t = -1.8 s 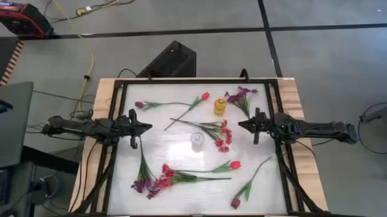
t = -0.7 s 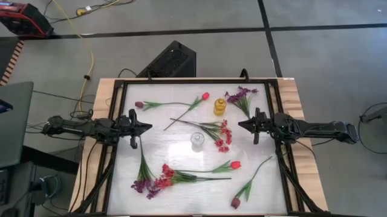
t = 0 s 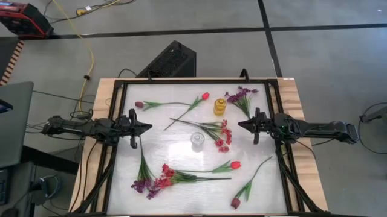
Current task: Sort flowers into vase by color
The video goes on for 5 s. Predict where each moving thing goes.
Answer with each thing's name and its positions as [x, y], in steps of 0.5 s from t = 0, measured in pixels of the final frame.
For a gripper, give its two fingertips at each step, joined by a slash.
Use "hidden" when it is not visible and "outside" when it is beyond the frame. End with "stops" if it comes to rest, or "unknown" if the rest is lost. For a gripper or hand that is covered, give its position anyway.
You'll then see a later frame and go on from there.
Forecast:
purple flower bunch: [242, 102] [242, 102] [242, 102] [242, 102] [242, 102] [242, 102] [242, 102] [242, 103] [238, 85] [235, 66] [233, 70]
robot's left gripper: [152, 127]/[152, 127] [152, 127]/[152, 127] [149, 117]/[149, 117] [158, 130]/[158, 130] [159, 131]/[159, 131] [159, 131]/[159, 134] [159, 132]/[159, 136] [158, 126]/[159, 130] stops
robot's right gripper: [238, 124]/[238, 124] [238, 124]/[238, 124] [238, 121]/[239, 121] [235, 120]/[235, 119] [231, 114]/[232, 114] [242, 114]/[248, 111] [246, 115]/[253, 111] [246, 116]/[248, 115] [242, 93]/[243, 93] [225, 80]/[226, 80] [224, 82]/[225, 82]

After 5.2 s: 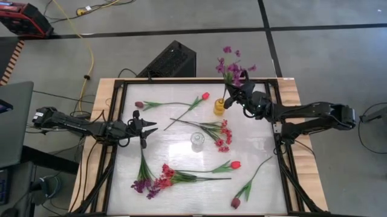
purple flower bunch: [233, 71] [229, 79] [220, 89] stops
purple flower bunch: [145, 177] [145, 177] [145, 177] [145, 177] [145, 177] [145, 177] [145, 177] [149, 173] [154, 166] [150, 156] [146, 144]
red flower bunch: [181, 177] [181, 177] [181, 177] [181, 177] [181, 177] [181, 177] [181, 177] [183, 176] [189, 175] [196, 175] [196, 175]
robot's left gripper: [157, 124]/[158, 128] [157, 124]/[158, 128] [157, 124]/[158, 128] [158, 127]/[158, 131] [156, 148]/[155, 152] [147, 157]/[145, 161] [145, 160]/[141, 164] [145, 160]/[141, 163] [150, 156]/[150, 156] [152, 153]/[152, 153] [157, 145]/[157, 146]
robot's right gripper: [226, 84]/[227, 83] [223, 91]/[225, 89] [223, 102]/[229, 97] [228, 123]/[232, 116] [213, 156]/[215, 148] [200, 186]/[201, 175] [198, 194]/[197, 182] [199, 192]/[198, 181] [200, 193]/[198, 181] [187, 180]/[185, 168] [169, 158]/[167, 146]

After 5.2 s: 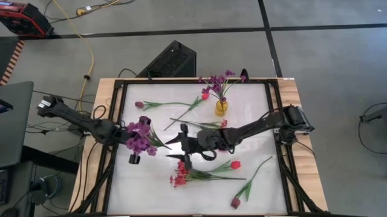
purple flower bunch: [145, 139] [151, 139] [158, 138] [224, 101] [242, 75] [237, 74] [229, 79] [232, 89] stops
robot's left gripper: [161, 144]/[161, 145] [167, 143]/[167, 143] [166, 139]/[164, 149] [163, 129]/[164, 139] [167, 132]/[168, 141] [167, 132]/[168, 141] [167, 132]/[168, 141] [167, 133]/[168, 142] [167, 134]/[168, 143] [166, 135]/[167, 144] [166, 131]/[167, 140]
robot's right gripper: [166, 155]/[166, 143] [165, 147]/[165, 141] [180, 145]/[180, 143] [221, 117]/[222, 117] [228, 93]/[229, 92] [226, 89]/[226, 89] [221, 94]/[223, 93] [220, 100]/[226, 96] [227, 113]/[231, 107] [230, 137]/[233, 131] [227, 159]/[229, 154]

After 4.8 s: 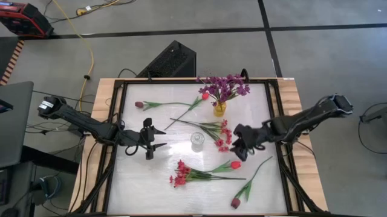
dark purple tulip: [247, 187] [247, 187] [247, 187] [247, 187] [247, 187] [247, 187] [233, 178] [216, 142] [229, 110] [224, 104] [224, 95]
robot's left gripper: [166, 134]/[167, 143] [164, 116]/[167, 123] [167, 116]/[169, 123] [167, 116]/[169, 122] [167, 116]/[169, 123] [167, 116]/[169, 123] [169, 113]/[171, 120] [171, 116]/[172, 122] stops
robot's right gripper: [229, 151]/[232, 146] [225, 167]/[226, 162] [241, 183]/[239, 176] [251, 184]/[248, 178] [254, 182]/[250, 177] [253, 181]/[251, 177] [236, 182]/[236, 182] [214, 133]/[214, 132] [223, 103]/[224, 103] [219, 98]/[219, 98] [220, 97]/[220, 96]

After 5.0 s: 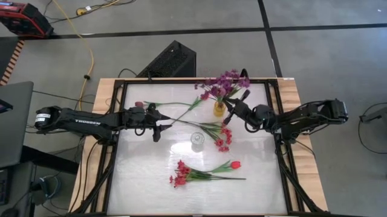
dark purple tulip: [156, 105] [156, 105] [156, 105] [156, 105] [156, 105] [156, 105] [155, 112] [152, 118] [152, 137] [151, 150] [152, 154]
robot's left gripper: [170, 119]/[172, 125] [170, 119]/[172, 126] [169, 119]/[171, 125] [163, 107]/[166, 112] [165, 104]/[167, 110] [164, 103]/[166, 108] [163, 111]/[163, 111] [163, 110]/[163, 110] [160, 137]/[160, 137] [162, 146]/[162, 146] [163, 148]/[163, 148]
robot's right gripper: [220, 97]/[220, 96] [219, 98]/[222, 96] [219, 105]/[225, 98] [223, 129]/[227, 121] [220, 147]/[222, 138] [222, 156]/[223, 146] [226, 165]/[226, 155] [218, 164]/[217, 152] [188, 162]/[189, 150] [173, 157]/[173, 146] [171, 149]/[171, 138]

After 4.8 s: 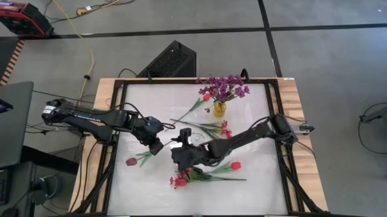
dark purple tulip: [151, 153] [153, 156] [155, 160] [157, 163] [199, 137] [223, 110] [233, 99] [253, 87] [279, 52] [264, 46] [242, 53]
robot's left gripper: [162, 147]/[162, 147] [163, 147]/[163, 147] [165, 146]/[165, 146] [161, 124]/[162, 127] [170, 134]/[169, 137] [171, 136]/[170, 140] [173, 134]/[172, 137] [179, 137]/[178, 141] [179, 138]/[178, 142] [180, 135]/[179, 138] [180, 135]/[179, 138]
robot's right gripper: [171, 150]/[172, 139] [171, 145]/[171, 137] [172, 143]/[172, 143] [175, 158]/[175, 158] [204, 138]/[204, 138] [214, 110]/[214, 110] [218, 104]/[218, 104] [240, 96]/[240, 96] [262, 62]/[262, 62] [245, 63]/[245, 63] [231, 68]/[231, 68]

